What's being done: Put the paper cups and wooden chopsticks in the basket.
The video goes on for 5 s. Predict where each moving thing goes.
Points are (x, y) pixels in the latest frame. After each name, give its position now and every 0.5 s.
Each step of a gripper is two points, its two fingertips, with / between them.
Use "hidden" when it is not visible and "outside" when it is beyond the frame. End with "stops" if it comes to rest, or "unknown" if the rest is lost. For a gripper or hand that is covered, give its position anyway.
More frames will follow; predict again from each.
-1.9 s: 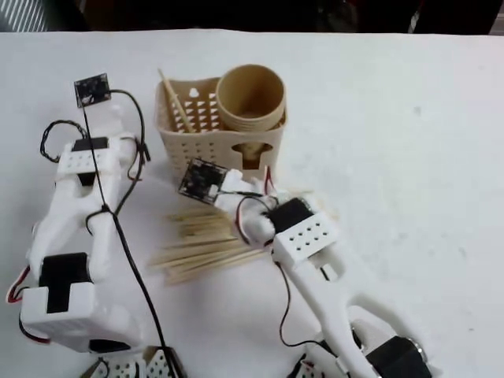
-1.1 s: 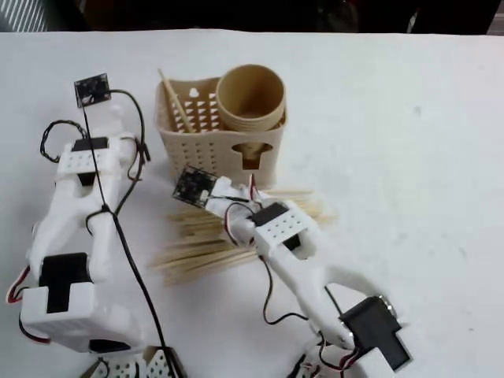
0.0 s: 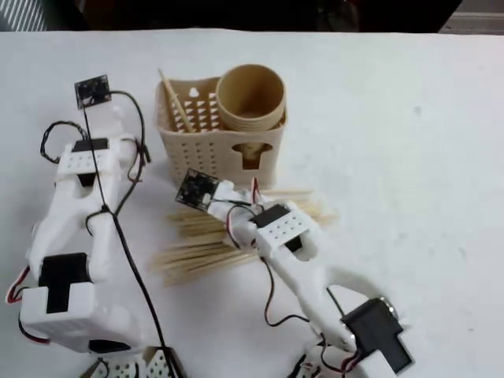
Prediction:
wooden chopstick: (223, 248) (233, 248) (239, 175) (197, 76) (166, 42) (159, 64) (170, 86) (176, 106) (178, 116) stops
right gripper: (231, 250)/(234, 243) (234, 243)/(238, 237) (228, 175)/(234, 168) (186, 72)/(195, 65) (141, 14)/(152, 9) (146, 52)/(156, 47) (159, 75)/(169, 70) (181, 104)/(201, 93) (211, 177)/(228, 159) (234, 256)/(239, 234) (233, 265)/(237, 242)

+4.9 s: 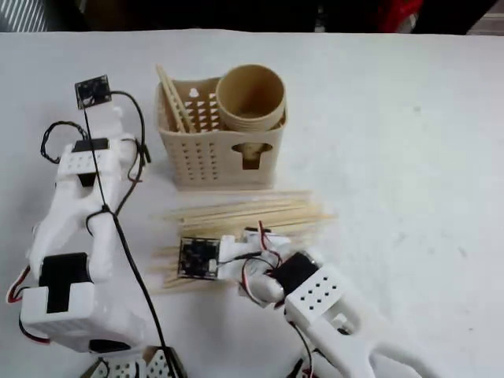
right gripper: (234, 265)/(238, 242) (228, 264)/(232, 245) (232, 259)/(236, 242) (236, 254)/(241, 239) (239, 250)/(243, 238) (231, 250)/(235, 237) (224, 250)/(225, 236) (225, 242)/(227, 234) (230, 234)/(233, 228) (226, 244)/(229, 234) (221, 267)/(221, 248)

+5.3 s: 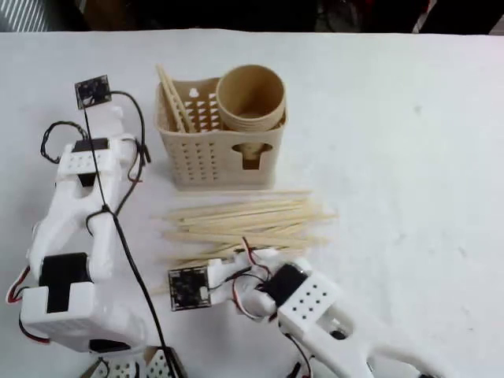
right gripper: (228, 280)/(224, 256) (226, 277)/(225, 255) (228, 271)/(228, 253) (233, 260)/(234, 248) (237, 253)/(239, 243) (230, 260)/(233, 245) (227, 258)/(229, 243) (231, 249)/(233, 240) (231, 251)/(234, 239) (226, 260)/(228, 242) (228, 249)/(230, 240)

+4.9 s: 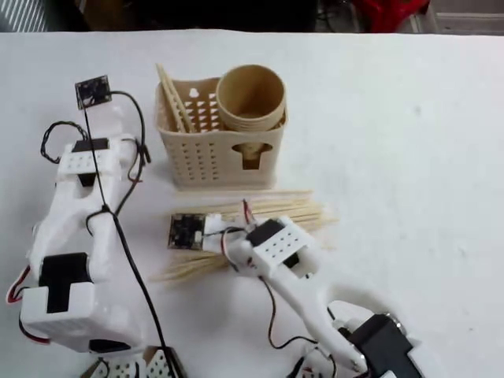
beige plastic basket: (221, 132) (221, 132) (221, 132) (221, 132) (221, 132) (221, 132) (221, 132) (221, 132) (221, 136) (213, 157) (205, 161)
stack of brown paper cups: (250, 106) (250, 106) (250, 106) (250, 106) (250, 106) (250, 106) (250, 106) (250, 106) (252, 111) (244, 160) (238, 168)
wooden chopstick: (184, 116) (184, 116) (184, 116) (184, 116) (184, 116) (184, 116) (184, 116) (184, 116) (185, 119) (179, 177) (176, 194)
wooden chopstick: (177, 117) (177, 117) (177, 117) (177, 117) (177, 117) (177, 117) (177, 117) (177, 117) (177, 120) (174, 177) (174, 194)
wooden chopstick: (236, 239) (236, 234) (235, 233) (235, 232) (232, 215) (211, 160) (178, 86) (192, 91) (189, 113) (173, 173) (171, 192)
wooden chopstick: (235, 245) (239, 239) (239, 239) (239, 239) (241, 244) (236, 259) (225, 278) (223, 282) stops
right gripper: (228, 252)/(229, 242) (232, 238)/(234, 231) (232, 238)/(234, 231) (232, 237)/(234, 231) (227, 219)/(231, 211) (204, 162)/(211, 154) (173, 89)/(181, 81) (162, 74)/(179, 64) (196, 120)/(216, 105) (214, 196)/(227, 175) (210, 199)/(221, 178)

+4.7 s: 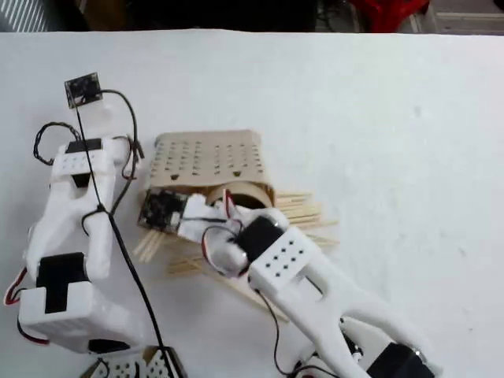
beige plastic basket: (207, 169) (204, 155) (206, 139) (202, 136) (208, 129) (220, 119) (225, 118) (220, 129) (229, 134) stops
stack of brown paper cups: (238, 190) (238, 153) (239, 116) (230, 102) (237, 96) (254, 97) (261, 101) (254, 111) (260, 112) (264, 112) (265, 112)
wooden chopstick: (175, 214) (177, 180) (178, 156) (168, 136) (171, 121) (181, 108) (188, 113) (191, 145) (193, 139) (197, 116) (198, 112)
wooden chopstick: (172, 213) (175, 181) (176, 158) (166, 139) (168, 124) (178, 110) (186, 115) (189, 147) (191, 142) (195, 118) (195, 113)
wooden chopstick: (168, 209) (174, 181) (177, 161) (171, 152) (176, 142) (186, 131) (193, 133) (193, 153) (194, 143) (192, 123) (191, 118)
right gripper: (209, 225)/(219, 203) (210, 181)/(222, 162) (220, 138)/(232, 121) (234, 112)/(247, 101) (252, 102)/(266, 95) (273, 102)/(287, 99) (284, 105)/(298, 103) (280, 111)/(294, 109) (279, 115)/(298, 112) (278, 106)/(309, 102) (250, 115)/(281, 100)

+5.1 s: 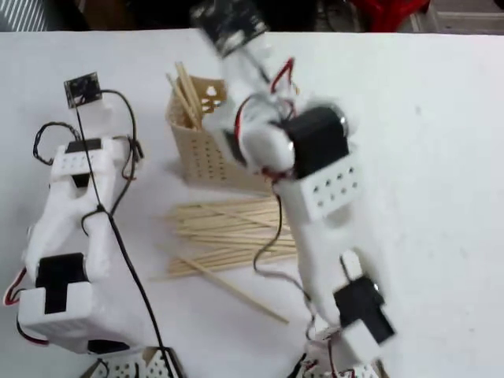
wooden chopstick: (223, 282) (223, 282) (223, 282) (223, 282) (227, 277) (229, 272) (230, 267) (230, 264) stops
left gripper: (99, 131)/(109, 129) (90, 132)/(99, 130) (86, 133)/(95, 130) stops
right gripper: (243, 118)/(274, 101) (217, 223)/(231, 201) (211, 273)/(218, 251) (220, 286)/(225, 266) (224, 281)/(227, 268) (216, 272)/(220, 260) (206, 264)/(210, 250) (201, 262)/(206, 246) (205, 269)/(208, 252) (209, 277)/(211, 258) (214, 273)/(216, 256)

